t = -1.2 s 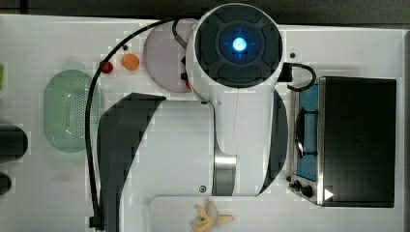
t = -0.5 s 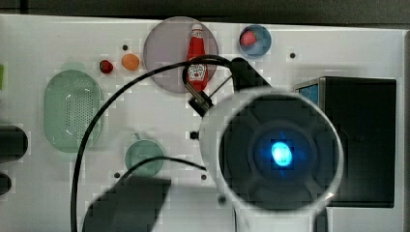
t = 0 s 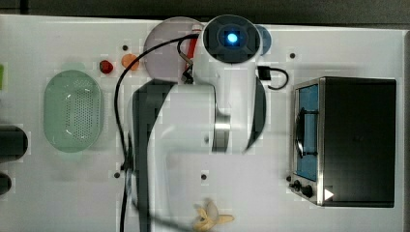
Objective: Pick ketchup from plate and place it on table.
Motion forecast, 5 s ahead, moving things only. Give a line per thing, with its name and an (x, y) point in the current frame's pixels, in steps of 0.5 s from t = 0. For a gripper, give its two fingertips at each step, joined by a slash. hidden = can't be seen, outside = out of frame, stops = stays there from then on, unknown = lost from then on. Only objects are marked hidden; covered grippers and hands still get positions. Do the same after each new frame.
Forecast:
red ketchup bottle: (197, 60) hidden hidden hidden hidden hidden (199, 52) hidden hidden hidden (239, 109)
gripper: (225, 111)/(196, 88) (214, 100)/(186, 90) (215, 80)/(188, 74) (215, 71)/(189, 68) (209, 71)/(185, 69) (208, 67)/(188, 66) (208, 64)/(191, 63) (204, 61)/(183, 59) (220, 55)/(192, 50) (244, 106)/(219, 99) (244, 132)/(224, 125)

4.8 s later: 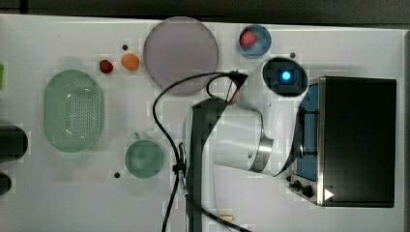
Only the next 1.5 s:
red ketchup bottle: (244, 104) (236, 112) hidden hidden
gripper: (246, 129)/(224, 122) (239, 135)/(220, 128) (234, 143)/(216, 137) (239, 138)/(212, 129)

